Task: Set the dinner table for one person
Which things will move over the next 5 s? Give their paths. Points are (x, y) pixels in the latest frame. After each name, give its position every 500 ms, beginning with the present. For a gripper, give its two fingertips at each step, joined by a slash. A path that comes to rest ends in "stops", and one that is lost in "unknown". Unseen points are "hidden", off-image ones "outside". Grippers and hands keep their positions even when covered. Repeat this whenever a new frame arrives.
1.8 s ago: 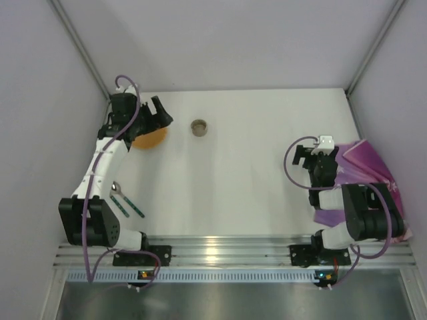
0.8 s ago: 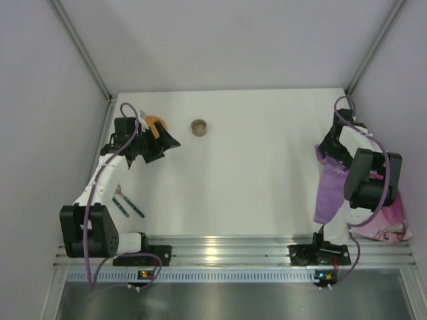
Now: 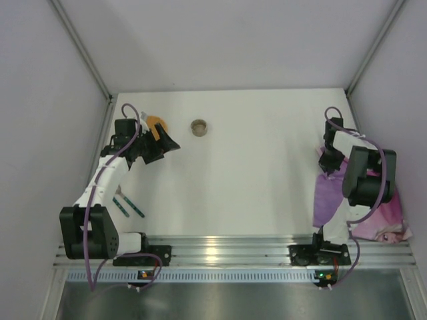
purple printed placemat: (358, 193) (313, 180) (277, 175) (260, 176) (258, 175) (251, 178) (240, 183) stops
robot's left gripper: (164, 155)/(179, 146) (162, 157)/(177, 148) (159, 157)/(175, 149) (157, 158)/(174, 150) (163, 158)/(180, 152) (188, 169)/(206, 167) (186, 174)/(204, 172) (179, 158)/(199, 156) (166, 154)/(188, 151) (156, 165)/(178, 161) (157, 168)/(179, 164)
robot's right gripper: (328, 174)/(328, 174) (262, 154)/(262, 154) (211, 167)/(211, 167) (174, 157)/(193, 166) (236, 154)/(249, 161) (260, 187)/(260, 187) (239, 197)/(239, 197) (230, 195)/(243, 196) (199, 131)/(218, 132) (207, 129)/(222, 134) (199, 130)/(210, 133)

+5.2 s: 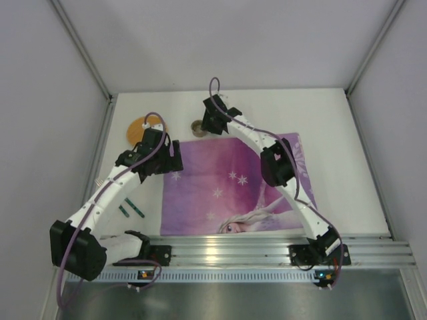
orange woven plate: (147, 132) (147, 132) (147, 132) (147, 132) (147, 132) (147, 132) (148, 131) (150, 128) (160, 127) (175, 116) (217, 160)
small beige cup: (199, 128) (201, 127) (259, 123) (275, 150) (279, 155) stops
robot's left gripper: (158, 169)/(180, 166) (160, 171)/(182, 168) (161, 164)/(182, 159) (159, 160)/(179, 154) (148, 160)/(167, 151) (138, 163)/(153, 149) (138, 156)/(145, 140) (143, 143)/(144, 140) (150, 137)/(151, 136) (155, 118)/(155, 118) (206, 167)/(206, 167)
robot's right gripper: (202, 130)/(210, 132) (208, 129)/(208, 129) (268, 126)/(269, 126) (284, 154)/(285, 154) (280, 155)/(295, 159) (278, 149)/(301, 157) (278, 164)/(301, 172) (277, 167)/(300, 174) (274, 156)/(298, 162) (272, 129)/(296, 136) (277, 132)/(301, 138)

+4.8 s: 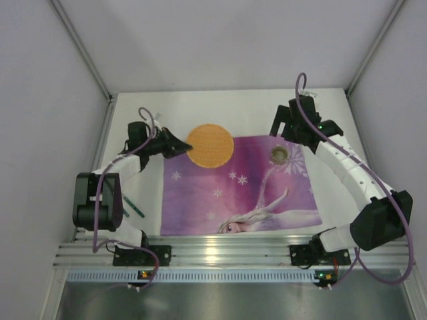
orange woven plate: (209, 145) (231, 188) (233, 193) (232, 191) (230, 188) stops
robot's left gripper: (191, 146)/(191, 146) (215, 185)/(215, 184) (207, 178)/(221, 173) (195, 156)/(210, 148) (194, 150)/(207, 141) (175, 162)/(190, 151) (156, 163)/(174, 152) (127, 194)/(143, 183) (119, 197)/(132, 185) (122, 199)/(132, 188) (129, 191)/(130, 191)
robot's right gripper: (275, 131)/(299, 138) (278, 136)/(302, 143) (274, 138)/(298, 144) (257, 131)/(279, 136) (250, 130)/(270, 134) (252, 140)/(273, 144) (253, 136)/(274, 141) (255, 143)/(276, 148) (256, 142)/(277, 146) (256, 142)/(277, 146) (259, 141)/(281, 145)

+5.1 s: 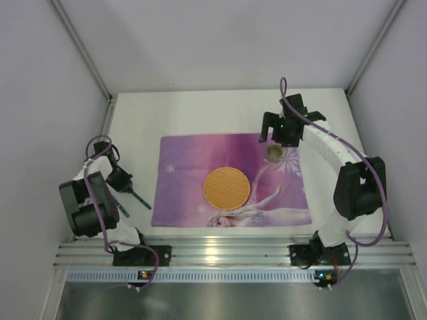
green-handled spoon: (133, 193) (151, 157) (192, 144) (198, 144) (238, 155) (261, 177) (269, 189) stops
green-handled fork: (113, 198) (113, 198) (113, 198) (113, 198) (113, 198) (113, 198) (113, 198) (113, 198) (113, 198) (115, 195) (120, 185)
robot's left gripper: (131, 190)/(131, 190) (150, 154)/(150, 153) (191, 140)/(192, 140) (199, 140)/(199, 140) (184, 152)/(200, 142) (150, 174)/(166, 162) (135, 182)/(154, 169) (112, 194)/(130, 180) (101, 205)/(116, 191) (113, 197)/(115, 195) (115, 189)/(117, 187)
robot's right gripper: (260, 141)/(282, 145) (223, 136)/(243, 139) (195, 163)/(212, 166) (199, 166)/(200, 166) (238, 175)/(239, 175) (261, 198)/(261, 198) (266, 209)/(274, 211) (268, 197)/(278, 199) (266, 188)/(275, 190) (265, 183)/(274, 185) (270, 181)/(279, 183)

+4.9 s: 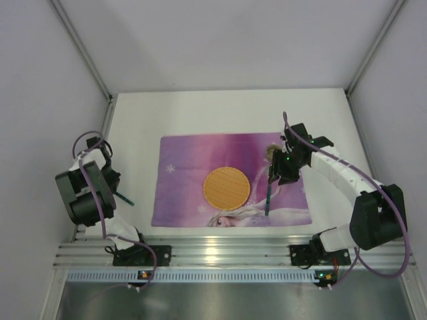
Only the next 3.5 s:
green-handled fork: (114, 191) (162, 146) (187, 181) stops
robot's left gripper: (113, 192)/(115, 190) (160, 147)/(163, 146) (186, 181)/(189, 181) (180, 181)/(196, 180) (155, 165)/(175, 166) (145, 152)/(156, 152) (143, 162)/(163, 161) (142, 156)/(162, 154)
robot's right gripper: (270, 181)/(279, 183) (271, 168)/(280, 170) (274, 173)/(284, 175) (269, 169)/(290, 174) (278, 154)/(300, 159) (285, 157)/(309, 158) (283, 159)/(306, 156) (259, 167)/(280, 161)

